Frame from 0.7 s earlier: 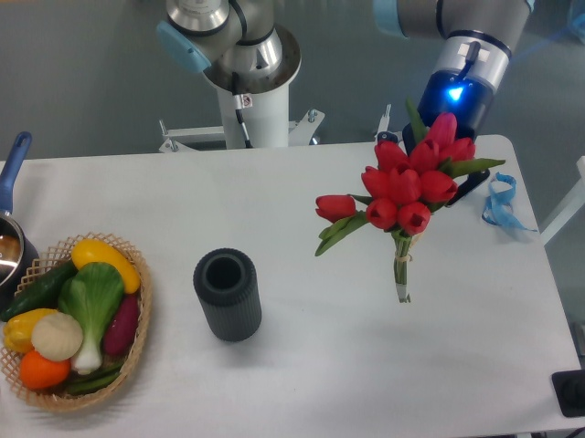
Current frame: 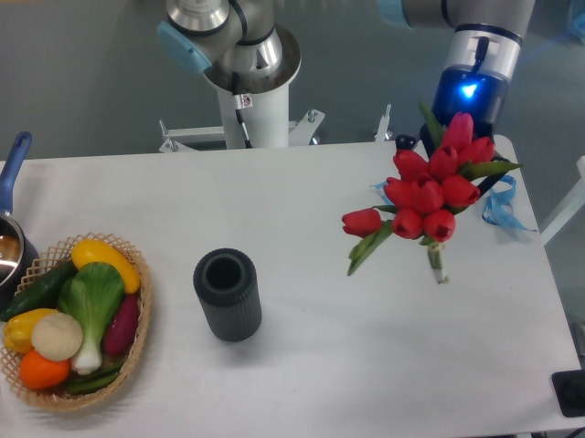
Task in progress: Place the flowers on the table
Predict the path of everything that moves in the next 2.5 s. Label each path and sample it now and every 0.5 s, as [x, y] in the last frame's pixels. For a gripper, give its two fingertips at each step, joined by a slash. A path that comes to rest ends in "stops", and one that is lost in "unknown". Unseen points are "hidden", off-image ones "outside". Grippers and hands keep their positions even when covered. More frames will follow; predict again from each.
red tulip bouquet: [431, 193] [413, 245] [404, 292] [399, 318] [396, 336] [426, 365]
robot gripper: [433, 190]/[450, 196] [420, 229]/[436, 236] [409, 276]/[424, 284] [401, 302]/[417, 311] [385, 308]/[420, 328] [380, 293]/[432, 321]

